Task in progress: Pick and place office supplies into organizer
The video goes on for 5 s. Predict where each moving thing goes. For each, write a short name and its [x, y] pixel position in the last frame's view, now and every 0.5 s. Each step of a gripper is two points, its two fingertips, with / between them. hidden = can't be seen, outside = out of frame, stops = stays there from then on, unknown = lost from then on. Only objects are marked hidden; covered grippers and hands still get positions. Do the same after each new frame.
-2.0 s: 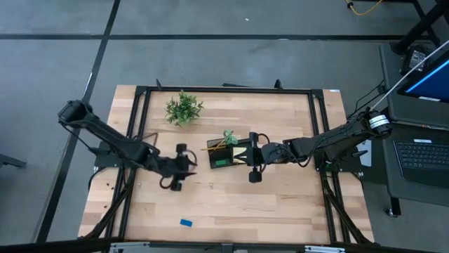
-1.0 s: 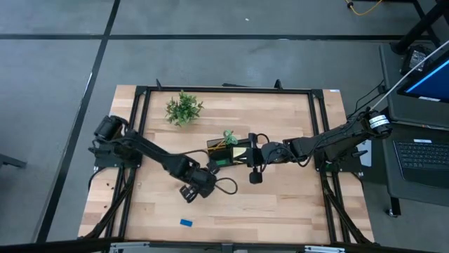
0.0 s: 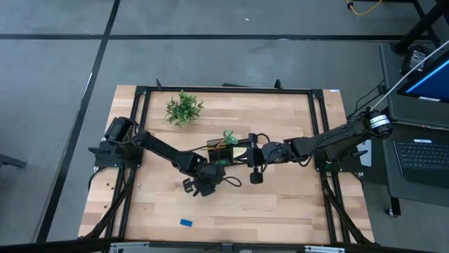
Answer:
robot's left gripper: [213, 183]/[208, 185] [215, 184]/[209, 186] [213, 184]/[207, 187] [211, 185]/[205, 188] [210, 186]/[206, 188] [211, 186]/[206, 189] [210, 186]/[206, 188] [210, 185]/[208, 187] [216, 173]/[214, 175] [219, 159]/[218, 161] [219, 158]/[218, 161]

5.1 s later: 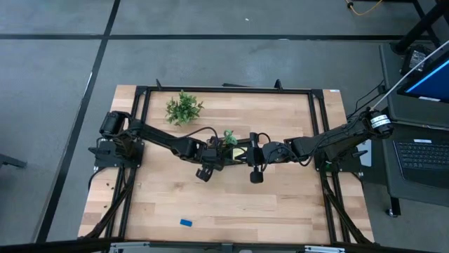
blue eraser: [186, 223] [186, 223] [186, 223] [186, 223] hidden hidden hidden hidden hidden [205, 186] hidden
robot's left gripper: [219, 158]/[218, 161] [219, 159]/[217, 163] [204, 174]/[203, 178] [193, 202]/[191, 209] [188, 221]/[185, 228] [187, 219]/[185, 226] [186, 215]/[185, 222] [187, 213]/[186, 219] [188, 214]/[187, 215] [203, 185]/[203, 185] [211, 162]/[211, 162]
robot's right gripper: [235, 159]/[235, 158] [235, 159]/[235, 158] [235, 159]/[235, 158] [235, 159]/[235, 159] [237, 162]/[237, 162] [237, 163]/[237, 163] [238, 167]/[238, 167] [238, 167]/[238, 167] [238, 167]/[238, 167] [237, 167]/[237, 167] [233, 171]/[233, 171]

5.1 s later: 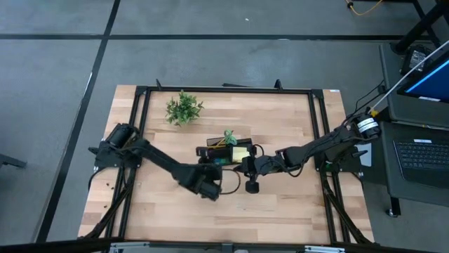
robot's left gripper: [213, 160]/[213, 160] [221, 156]/[221, 157] [219, 157]/[219, 157] [218, 157]/[219, 160] [219, 162]/[219, 166] [196, 191]/[193, 195] [169, 191]/[166, 197] [147, 195]/[144, 200] [141, 187]/[138, 192] [140, 184]/[139, 189] [140, 182]/[138, 188]

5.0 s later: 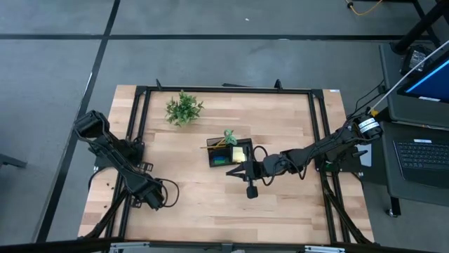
robot's left gripper: [140, 182]/[138, 188] [138, 180]/[137, 186] [140, 179]/[139, 185] [140, 179]/[139, 185] [137, 181]/[136, 187] [136, 182]/[135, 188] [137, 182]/[136, 187] [139, 183]/[138, 186] [140, 184]/[139, 186] [144, 184]/[144, 185] [162, 179]/[162, 180]

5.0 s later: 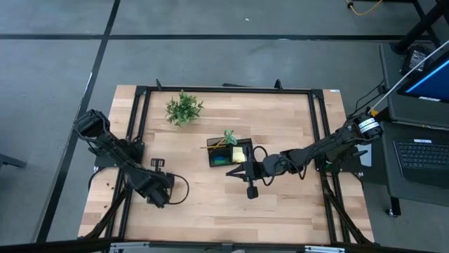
robot's left gripper: [162, 179]/[162, 180] [171, 172]/[171, 173] [192, 163]/[193, 167] [196, 155]/[196, 160] [200, 152]/[200, 159] [203, 155]/[203, 161] [205, 155]/[204, 161] [204, 156]/[204, 161] [205, 158]/[205, 160] [202, 158]/[201, 161] [203, 166]/[202, 168]

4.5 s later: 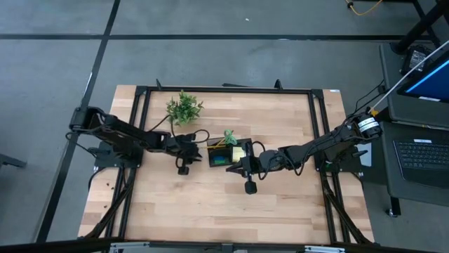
robot's left gripper: [202, 158]/[201, 161] [203, 166]/[202, 168] [212, 155]/[211, 158] [221, 157]/[220, 160] [220, 157]/[220, 160] [221, 156]/[220, 162] [206, 151]/[206, 154] [189, 135]/[189, 135] [179, 126]/[179, 127] stops
robot's right gripper: [226, 170]/[226, 170] [226, 170]/[226, 170] [226, 170]/[226, 170] [226, 170]/[226, 170] [226, 170]/[226, 170] [226, 170]/[226, 170] [226, 170]/[226, 170] [229, 164]/[229, 163] [253, 146]/[253, 146] [276, 140]/[276, 140] [279, 144]/[279, 144]

